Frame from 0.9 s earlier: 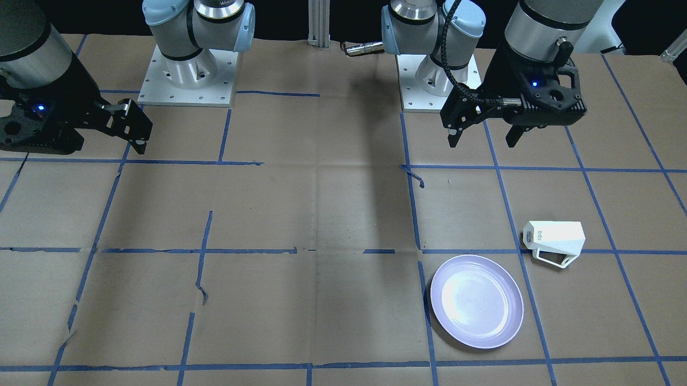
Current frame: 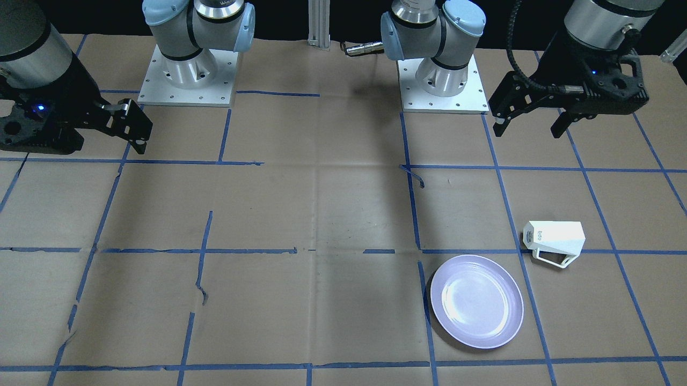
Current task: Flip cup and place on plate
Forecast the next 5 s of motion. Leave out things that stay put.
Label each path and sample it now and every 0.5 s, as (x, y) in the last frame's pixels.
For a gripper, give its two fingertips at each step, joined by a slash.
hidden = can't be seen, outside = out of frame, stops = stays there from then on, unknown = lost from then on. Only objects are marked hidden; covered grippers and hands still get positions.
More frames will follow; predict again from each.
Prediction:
robot's left gripper: (551, 135)/(499, 133) (596, 110)/(546, 99) (634, 108)/(589, 88) (676, 115)/(638, 89) outside/(658, 118) outside/(654, 182) (647, 238)/(626, 218) (609, 240)/(600, 222) (577, 240)/(572, 221) (564, 237)/(560, 223) (570, 231)/(569, 229)

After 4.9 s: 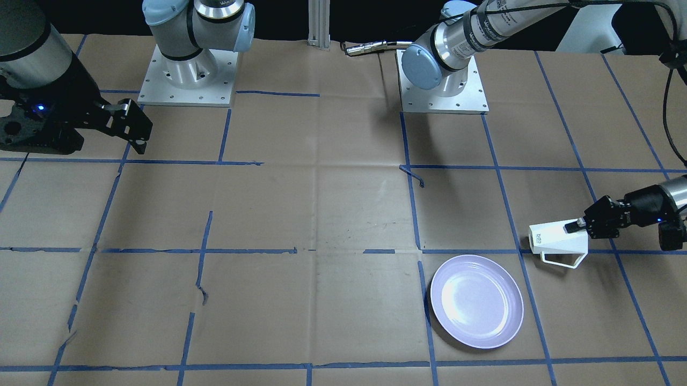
white faceted cup with handle: (559, 240) (554, 254) (549, 267) (529, 280) (497, 291) (489, 291) (486, 287) (484, 282) stops
robot's left gripper: (567, 232)/(566, 229) (582, 229)/(581, 228) (559, 246)/(557, 245) (509, 273)/(508, 272) (484, 280)/(482, 279) (468, 277)/(467, 276) (474, 279)/(458, 272) (495, 270)/(452, 255) (495, 216)/(447, 207) (493, 171)/(441, 165) (493, 165)/(441, 159)

